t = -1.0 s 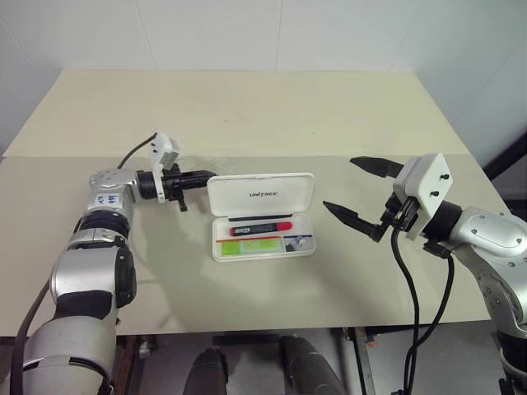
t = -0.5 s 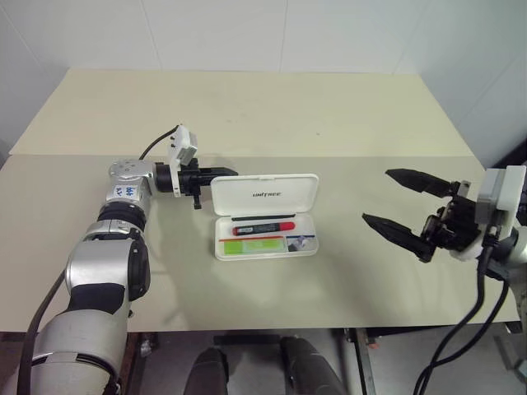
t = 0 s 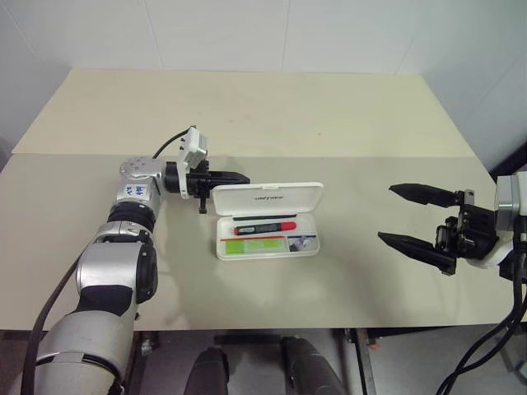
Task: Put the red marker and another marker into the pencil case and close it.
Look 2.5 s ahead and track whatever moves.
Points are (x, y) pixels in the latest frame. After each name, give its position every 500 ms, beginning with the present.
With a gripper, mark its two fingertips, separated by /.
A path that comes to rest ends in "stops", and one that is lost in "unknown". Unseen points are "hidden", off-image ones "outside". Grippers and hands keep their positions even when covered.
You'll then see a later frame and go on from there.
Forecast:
white plastic pencil case: (268, 221) (271, 235) (270, 237) stops
left gripper: (250, 179)/(249, 182) (259, 216)/(258, 220) (258, 233)/(256, 236) (257, 235)/(254, 239) (236, 205)/(235, 209) (220, 188)/(222, 201)
right gripper: (389, 188)/(378, 234) (390, 189)/(383, 234) (386, 185)/(375, 225) (382, 182)/(369, 222) (373, 171)/(361, 210) (368, 166)/(357, 205)

